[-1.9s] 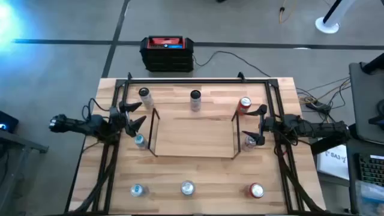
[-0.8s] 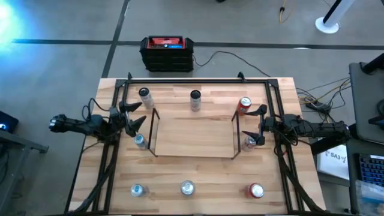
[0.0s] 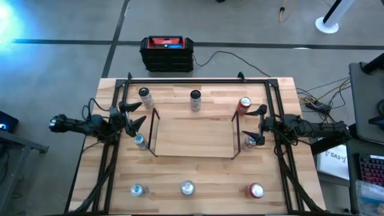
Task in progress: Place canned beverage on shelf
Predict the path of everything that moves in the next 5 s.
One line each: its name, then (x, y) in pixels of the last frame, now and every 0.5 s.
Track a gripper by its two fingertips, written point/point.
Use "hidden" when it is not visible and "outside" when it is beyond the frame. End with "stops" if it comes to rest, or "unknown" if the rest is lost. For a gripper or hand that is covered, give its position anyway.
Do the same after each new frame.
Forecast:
robot's left gripper: (142, 103)/(146, 116) (142, 103)/(146, 116) (141, 102)/(148, 117) (140, 102)/(149, 117) (140, 102)/(148, 117) (139, 101)/(147, 116) (133, 95)/(141, 105) (129, 90)/(139, 95) (128, 94)/(142, 94) (130, 99)/(145, 94) (137, 98)/(150, 91)

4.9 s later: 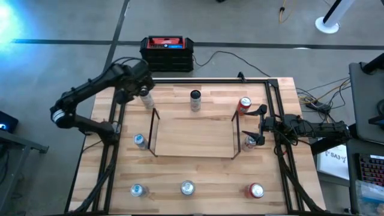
silver can with black lid: (146, 98) (146, 98) (146, 98) (146, 98) (146, 98) (152, 97) (157, 96) (161, 97) (165, 105) (165, 115) (165, 120)
robot's left gripper: (135, 98)/(149, 91) (140, 95)/(153, 89) (138, 95)/(151, 89) (138, 97)/(151, 92) (142, 96)/(151, 93) (145, 93)/(153, 90) (152, 91)/(161, 89) (157, 94)/(166, 93) (161, 101)/(171, 102) (160, 112)/(170, 112) (160, 117)/(170, 116)

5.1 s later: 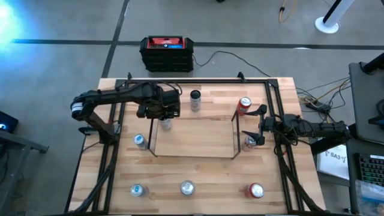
silver can with black lid: (196, 101) (196, 101) (196, 101) (196, 101) (196, 101) (196, 101) (196, 101) (195, 101) (195, 102) (194, 105) (193, 115)
robot's left gripper: (160, 117)/(170, 117) (160, 118)/(171, 118) (158, 118)/(171, 118) (157, 107)/(173, 108) (173, 98)/(188, 101) (184, 98)/(199, 101) (187, 96)/(201, 100) (188, 96)/(201, 101) (190, 97)/(198, 100) (189, 97)/(197, 99) (186, 107)/(195, 110)

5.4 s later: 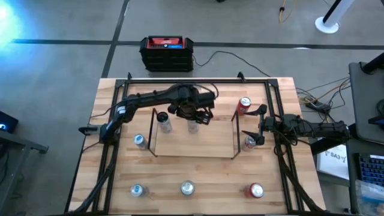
silver can with black lid: (193, 123) (189, 134) (180, 138) (170, 138) (166, 140) (164, 141) stops
robot's left gripper: (188, 117)/(197, 121) (187, 131)/(197, 135) (172, 135)/(182, 137) (163, 136)/(173, 137) (159, 138)/(169, 139) (158, 139)/(169, 140) (157, 139)/(169, 140) (156, 139)/(172, 140) (151, 137)/(168, 142) (132, 131)/(148, 134) (125, 136)/(141, 133)

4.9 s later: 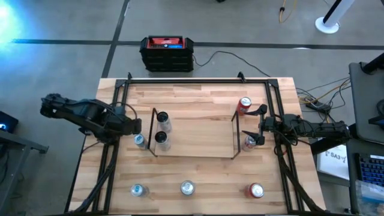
slim light blue can: (141, 142) (141, 142) (141, 142) (141, 142) (141, 142) (141, 142) (140, 144) (138, 147) (138, 146) (139, 135) (139, 123)
robot's left gripper: (124, 134)/(140, 132) (127, 138)/(143, 136) (128, 139)/(145, 138) (131, 138)/(148, 137) (130, 139)/(145, 138) (130, 139)/(146, 138) (136, 139)/(145, 138) (136, 141)/(144, 141) (132, 147)/(141, 146) (132, 142)/(140, 141) (132, 126)/(141, 125)

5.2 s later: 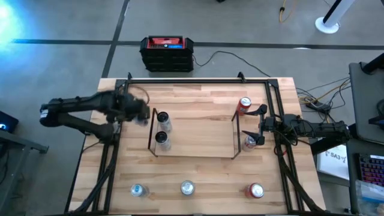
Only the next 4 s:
slim light blue can: (140, 118) (149, 106) (159, 95) (170, 93) (180, 106) (184, 116) (184, 122) stops
robot's left gripper: (133, 116)/(142, 116) (138, 95)/(147, 95) (152, 84)/(160, 85) (166, 86)/(174, 88) (176, 99)/(185, 101) (180, 109)/(189, 112) (179, 116)/(188, 118) stops

